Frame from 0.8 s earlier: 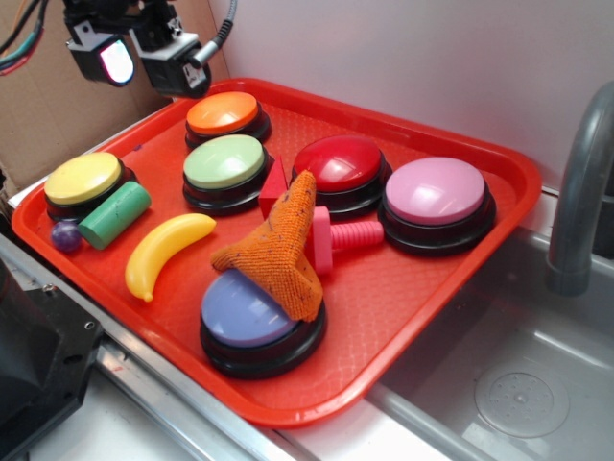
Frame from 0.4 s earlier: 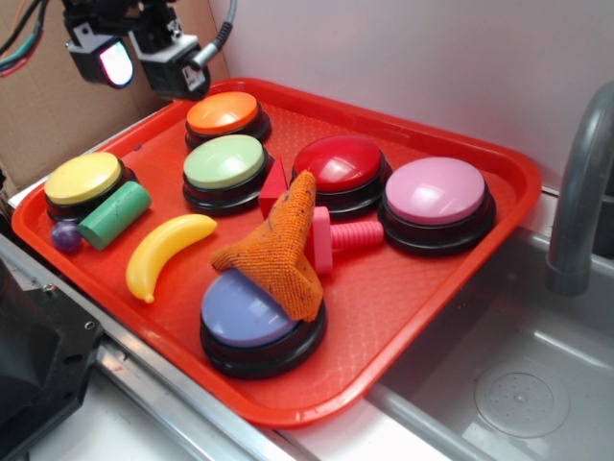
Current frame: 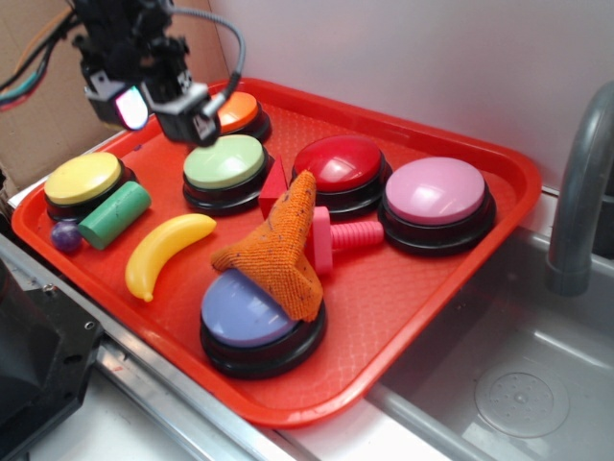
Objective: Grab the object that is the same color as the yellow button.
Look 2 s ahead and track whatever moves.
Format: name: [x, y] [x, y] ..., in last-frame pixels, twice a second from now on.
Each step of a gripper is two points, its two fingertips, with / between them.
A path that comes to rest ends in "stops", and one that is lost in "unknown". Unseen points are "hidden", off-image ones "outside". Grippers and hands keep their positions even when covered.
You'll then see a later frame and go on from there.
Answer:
yellow toy banana: [164, 251] [164, 251] [170, 260] [171, 243] [183, 159]
robot's right gripper: [147, 133]/[204, 143] [153, 212]/[209, 226] [157, 257]/[212, 271] [162, 258]/[199, 266] [184, 168]/[224, 170]

